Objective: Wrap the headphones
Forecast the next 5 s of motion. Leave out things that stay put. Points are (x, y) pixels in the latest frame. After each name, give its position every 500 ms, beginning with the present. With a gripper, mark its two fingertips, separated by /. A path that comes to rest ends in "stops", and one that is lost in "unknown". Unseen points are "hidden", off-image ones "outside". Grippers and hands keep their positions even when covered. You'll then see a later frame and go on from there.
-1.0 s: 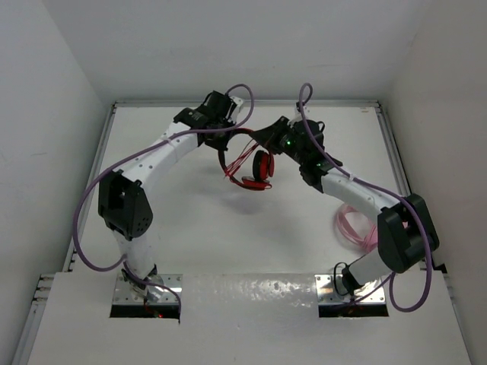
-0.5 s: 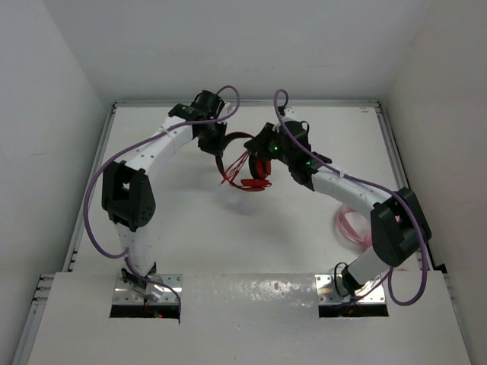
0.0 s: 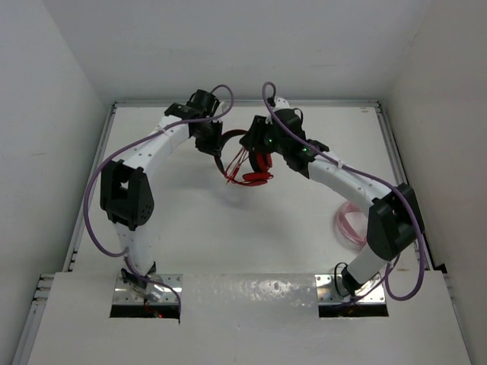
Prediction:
red headphones: (244, 159) (247, 159) (247, 162) (239, 160) (235, 131) (217, 127) (196, 125) stops
robot's left gripper: (218, 154)/(219, 154) (220, 158)/(221, 158) (220, 159)/(221, 159) (209, 157)/(209, 157) (210, 131)/(210, 131) (191, 129)/(192, 129) (168, 129)/(169, 129) (172, 137)/(179, 135) (153, 129)/(171, 124) (116, 167)/(143, 167) (119, 196)/(144, 195)
robot's right gripper: (242, 140)/(251, 140) (235, 145)/(259, 142) (240, 140)/(265, 133) (269, 131)/(296, 126) (286, 142)/(313, 140) (290, 145)/(318, 144) (289, 148)/(317, 146) (289, 149)/(317, 147) (290, 151)/(318, 148) (302, 182)/(329, 181) (304, 187)/(331, 188)

